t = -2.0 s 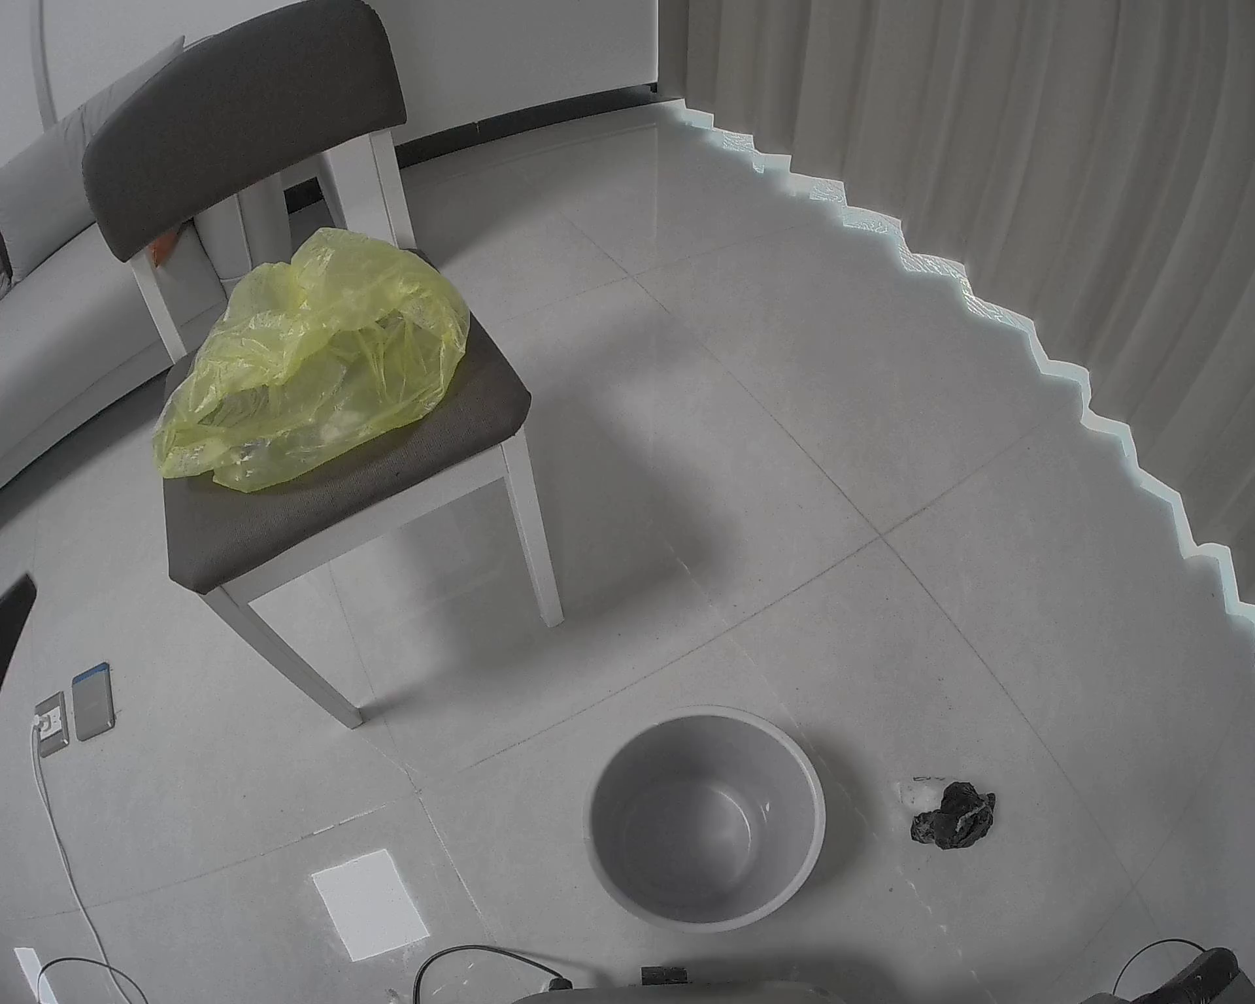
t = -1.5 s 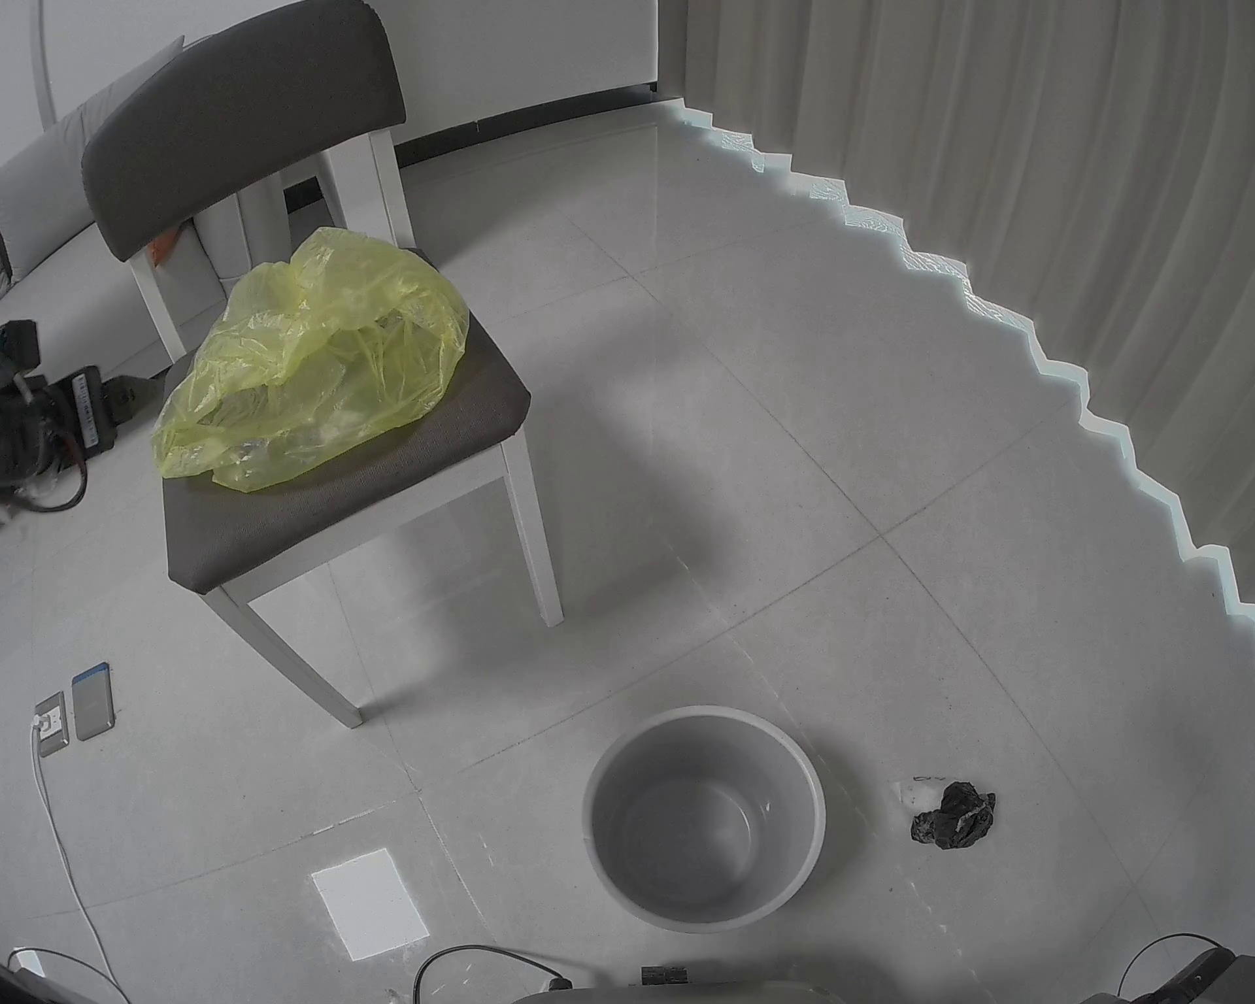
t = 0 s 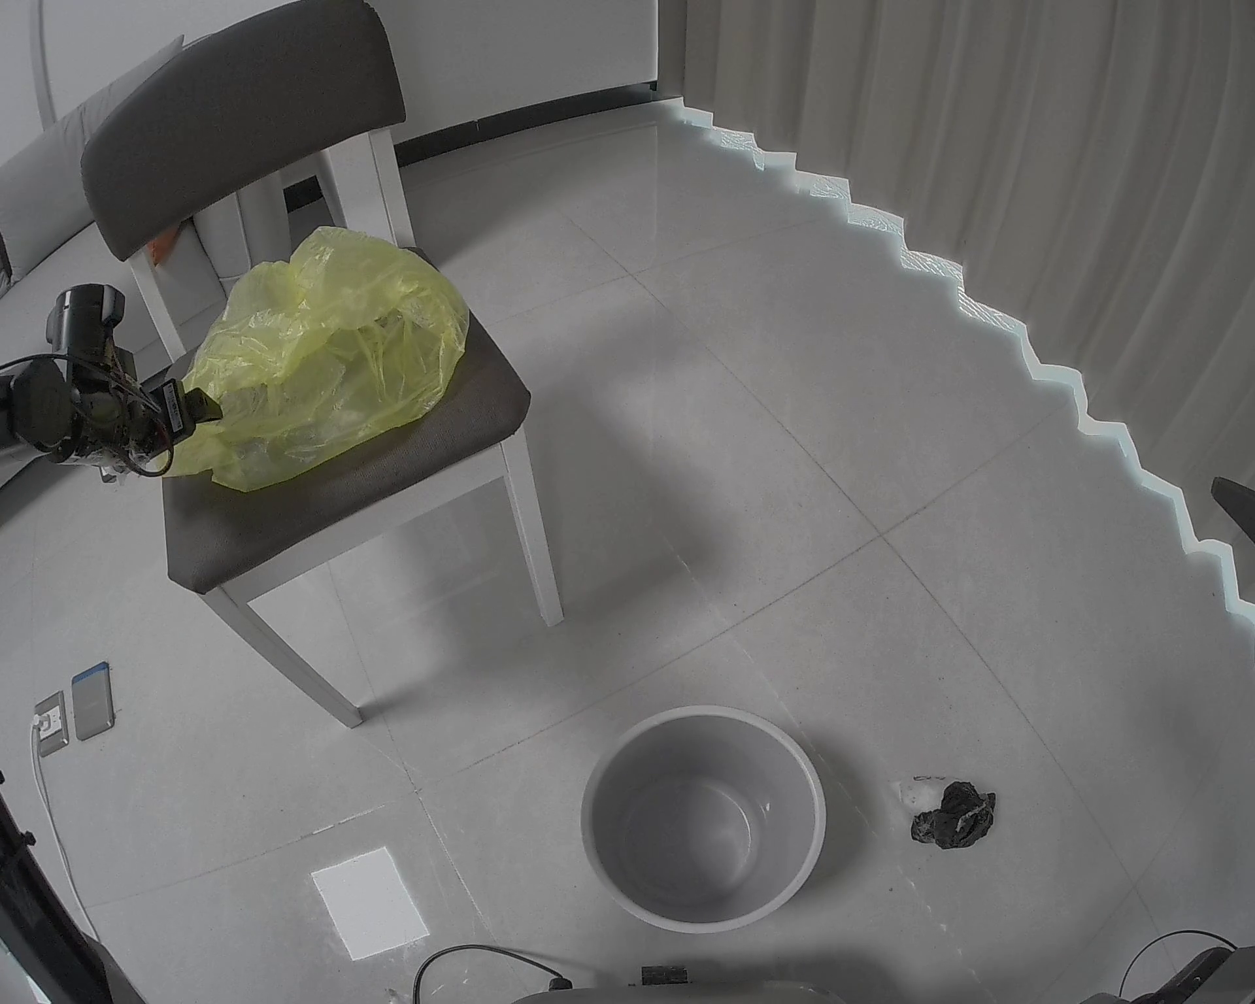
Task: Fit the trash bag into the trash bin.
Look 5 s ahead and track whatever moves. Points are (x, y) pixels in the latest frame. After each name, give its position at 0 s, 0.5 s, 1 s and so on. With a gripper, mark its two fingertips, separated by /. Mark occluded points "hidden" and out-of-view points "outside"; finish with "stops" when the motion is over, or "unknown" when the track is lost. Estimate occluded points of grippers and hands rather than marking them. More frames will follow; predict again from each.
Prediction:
yellow plastic trash bag: (320, 365) (320, 365) (329, 357) (392, 298) (455, 418) (480, 427) (505, 437) (520, 436) (520, 418) (520, 401) (557, 444)
robot's left gripper: (150, 461)/(219, 423) (168, 457)/(228, 423) (197, 417)/(200, 414) (302, 295)/(308, 296) (284, 311)/(287, 319) (313, 325)/(316, 335) (312, 277)/(315, 286) (324, 269)/(327, 277) (336, 253)/(340, 262) (358, 232)/(362, 240) (385, 252)/(391, 257)
robot's right gripper: (1217, 486)/(1219, 486) (1216, 485)/(1219, 485) (1207, 472)/(1209, 472) (1150, 461)/(1153, 461) (1053, 442)/(1057, 442) (942, 444)/(946, 444) (849, 510)/(863, 509) (808, 477)/(907, 475) (728, 523)/(839, 511) (713, 546)/(779, 535) (761, 545)/(767, 544)

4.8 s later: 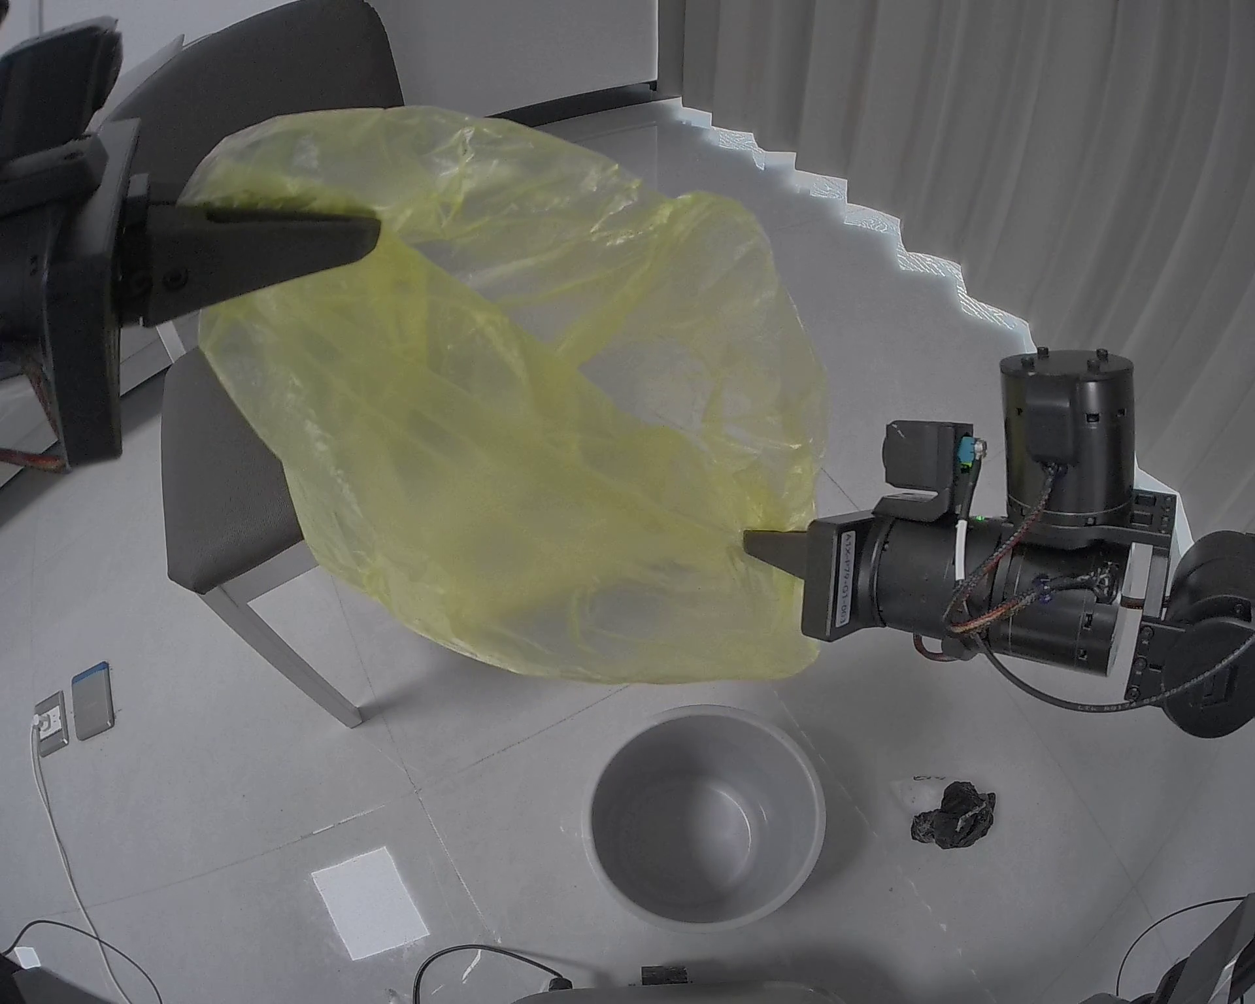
yellow plastic trash bag: (526, 398) (604, 514) (680, 739) (699, 779) (718, 819) (725, 839) (721, 832) (715, 825) (703, 827) stops
robot's left gripper: (374, 243)/(378, 250) (417, 424)/(424, 426) (495, 745)/(502, 747) (579, 791)/(585, 792) (586, 850)/(592, 851) (594, 862)/(600, 863) (596, 850)/(601, 851) (582, 826)/(587, 827) (562, 848)/(567, 849) (517, 851)/(607, 863) (495, 827)/(595, 841)
robot's right gripper: (748, 541)/(754, 540) (795, 575)/(800, 575) (892, 727)/(896, 725) (899, 775)/(904, 773) (837, 793)/(841, 791) (851, 806)/(855, 805) (832, 806)/(836, 804) (825, 794)/(905, 757) (780, 748)/(863, 710) (765, 755)/(847, 715) (746, 745)/(825, 704)

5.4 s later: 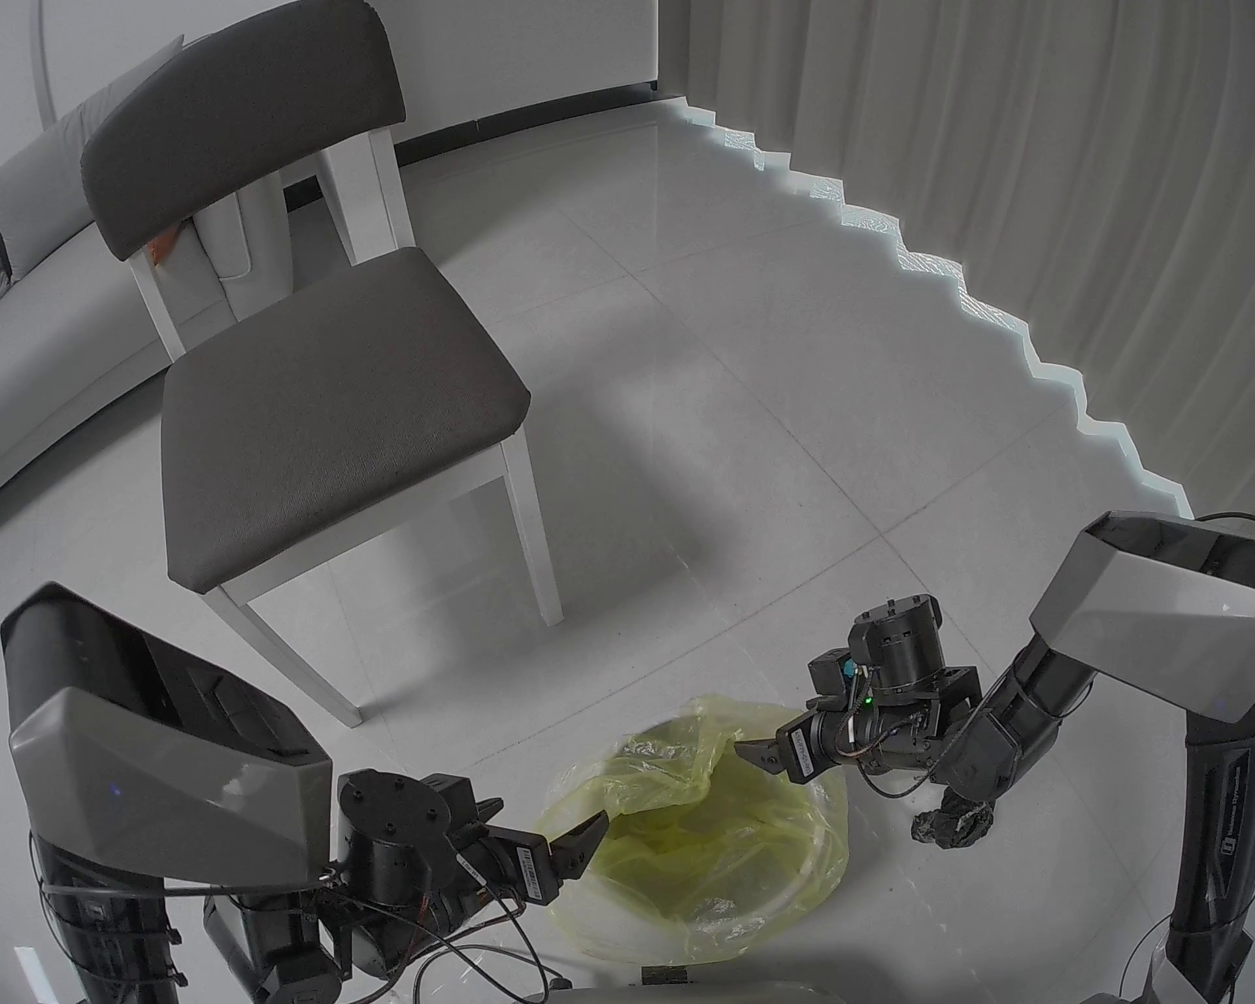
yellow plastic trash bag: (698, 833) (706, 826) (722, 808) (712, 810) (712, 810) (711, 809) (708, 804) (700, 790) (702, 800) stops
robot's left gripper: (503, 809)/(603, 826) (515, 781)/(614, 796) (498, 784)/(598, 799) (501, 779)/(601, 794) (547, 774)/(646, 809) (579, 777)/(667, 825) (602, 773)/(607, 775) (554, 732)/(559, 733) (582, 737)/(586, 739) (576, 761)/(580, 762) (584, 752)/(588, 753)
robot's right gripper: (740, 746)/(809, 709) (769, 697)/(772, 695) (772, 639)/(776, 637) (737, 674)/(810, 636) (761, 709)/(835, 668) (790, 727)/(864, 685) (798, 735)/(872, 693) (790, 752)/(863, 709) (778, 760)/(850, 718) (786, 755)/(857, 715) (811, 718)/(884, 682)

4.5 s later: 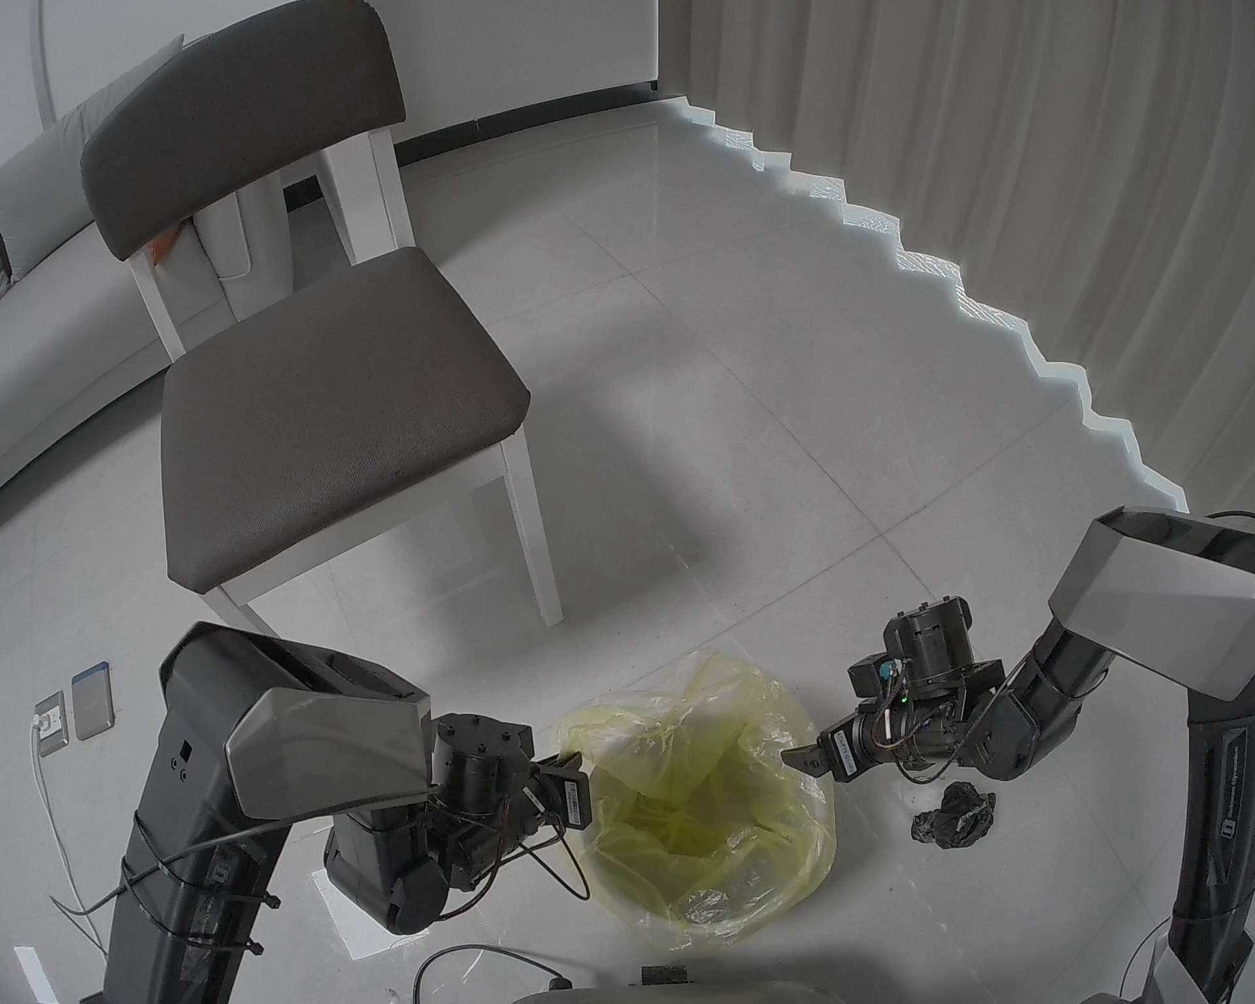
robot's left gripper: (576, 761)/(580, 762) (584, 752)/(588, 753) (537, 738)/(620, 746) (525, 717)/(611, 726) (527, 709)/(610, 715) (534, 723)/(613, 730) (526, 658)/(610, 661) (617, 667)/(708, 684) (621, 671)/(705, 694) (580, 691)/(660, 709) (546, 662)/(628, 670)
robot's right gripper: (786, 755)/(857, 715) (811, 718)/(884, 682) (830, 703)/(902, 668) (836, 702)/(909, 669) (853, 700)/(926, 669) (899, 689)/(969, 664) (921, 687)/(990, 665) (917, 695)/(986, 671) (913, 699)/(982, 675) (916, 703)/(984, 679) (919, 709)/(987, 685)

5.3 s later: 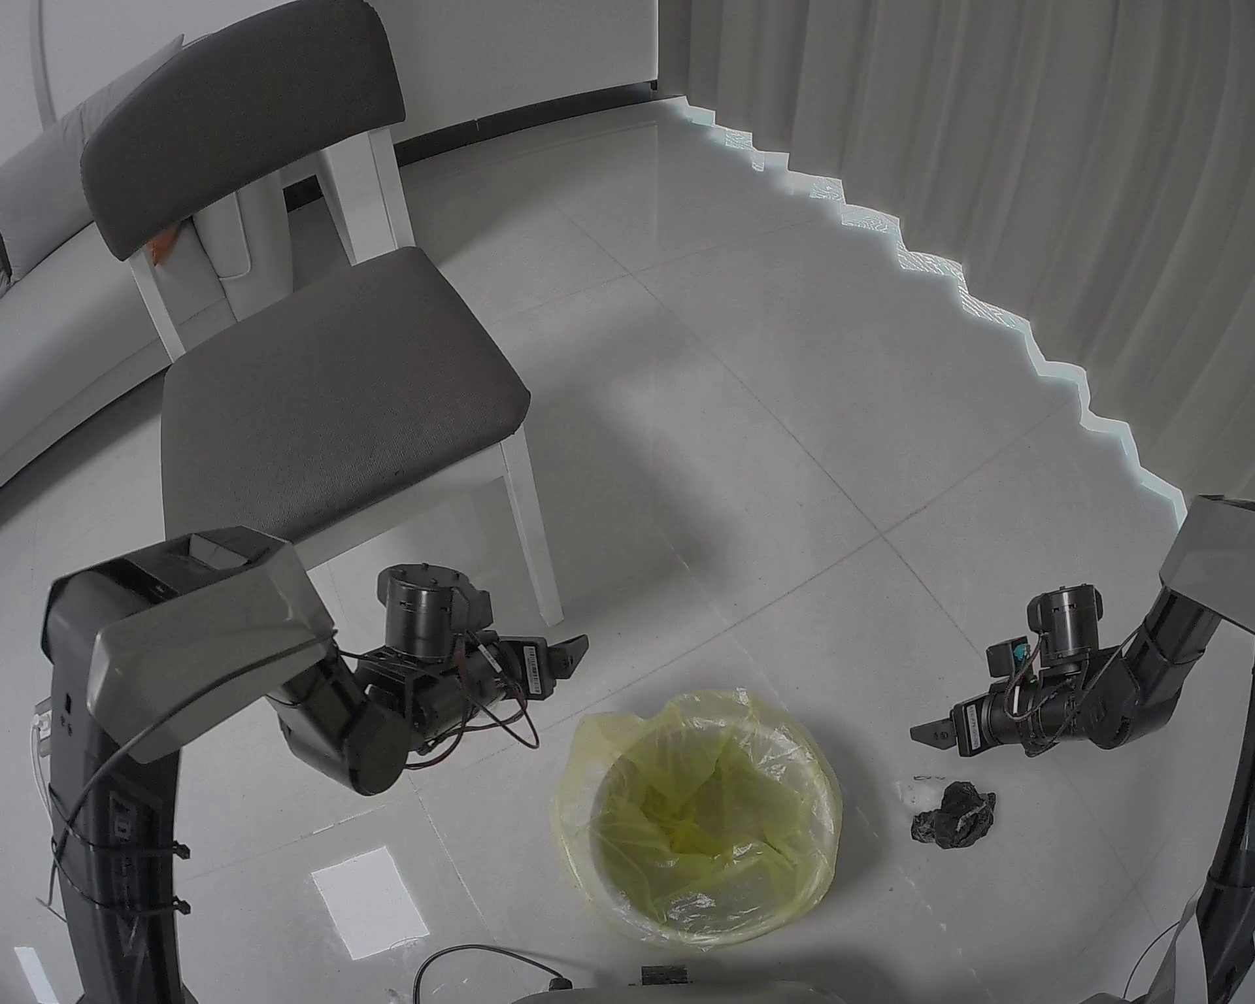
yellow plastic trash bag: (700, 816) (696, 790) (696, 773) (693, 753) (692, 752) (691, 744) (688, 731) (690, 737) (690, 741) (693, 747) (694, 751)
crumpled black and white trash: (949, 812) (947, 790) (945, 776) (942, 760) (943, 760) (941, 753) (941, 743) (941, 747) (941, 753) (945, 713) (936, 665)
robot's left gripper: (501, 646)/(585, 650) (476, 618)/(560, 622) (473, 617)/(557, 622) (475, 617)/(559, 623) (478, 622)/(562, 630) (480, 626)/(563, 636) (481, 635)/(563, 645) (477, 640)/(558, 650) (478, 641)/(559, 651) (478, 631)/(558, 640) (461, 617)/(540, 621)
robot's right gripper: (915, 731)/(981, 708) (920, 748)/(984, 728) (921, 764)/(983, 743) (925, 750)/(987, 727) (916, 725)/(978, 700) (914, 706)/(976, 682) (912, 699)/(973, 676) (919, 746)/(979, 718) (948, 742)/(957, 738) (960, 715)/(963, 713) (959, 637)/(962, 635)

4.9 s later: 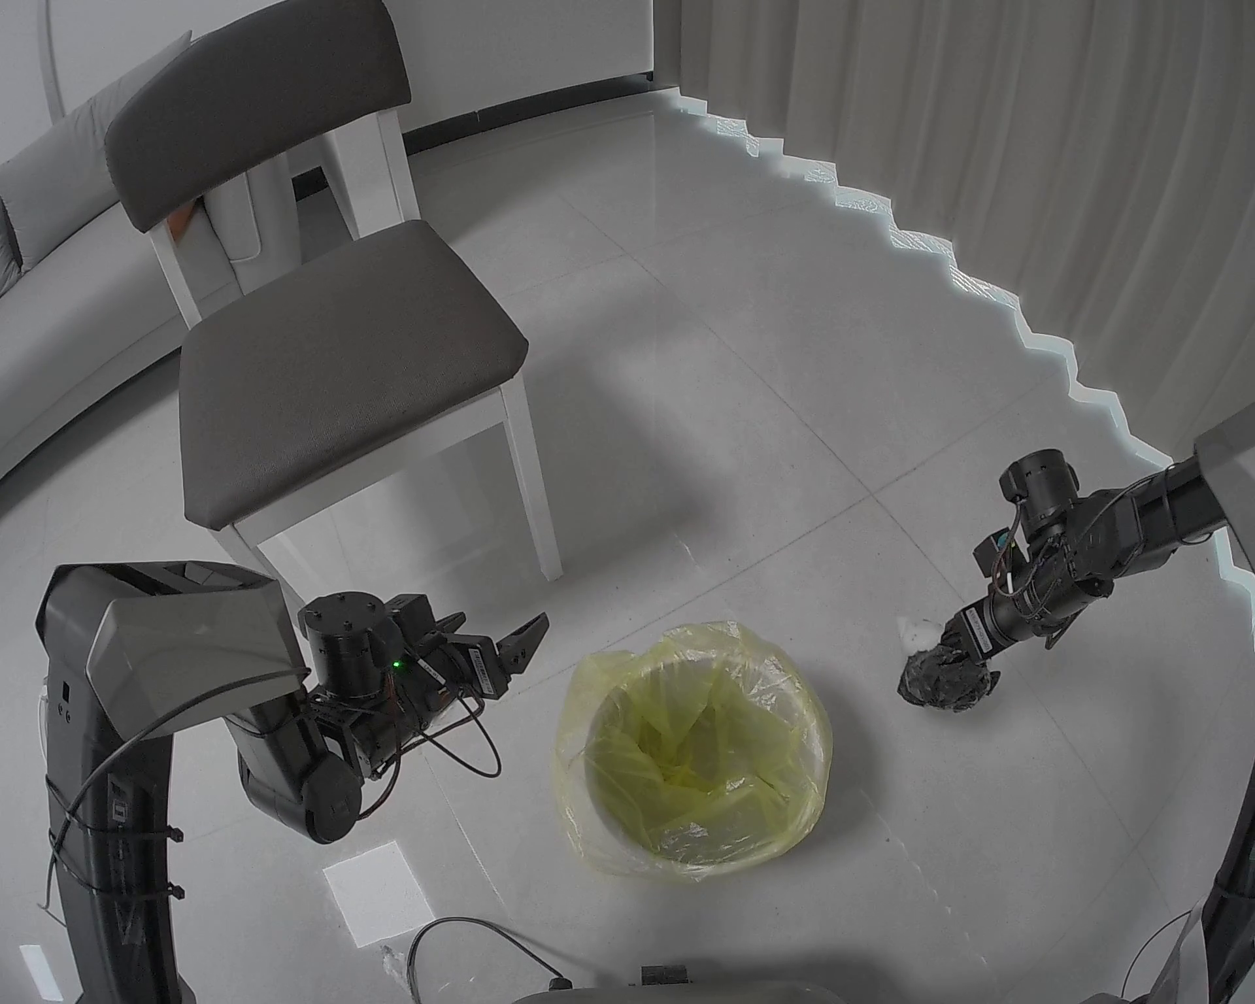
crumpled black and white trash: (943, 669) (908, 649) (820, 659) (780, 697) (741, 736) (702, 775) (703, 784) stops
robot's left gripper: (468, 623)/(547, 628) (443, 607)/(521, 606) (438, 609)/(517, 608) (425, 610)/(505, 608) (402, 631)/(479, 628) (413, 643)/(490, 641) (484, 643)/(566, 647) (514, 670)/(595, 678) (525, 689)/(600, 696) (517, 671)/(592, 675) (452, 592)/(530, 589)
robot's right gripper: (966, 645)/(969, 643) (952, 608)/(956, 606) (867, 616)/(872, 612) (760, 694)/(764, 689) (720, 746)/(724, 742) (716, 758)/(720, 755) (687, 794)/(746, 744) (711, 756)/(787, 698) (769, 708)/(853, 648) (841, 673)/(928, 614) (915, 636)/(1007, 594)

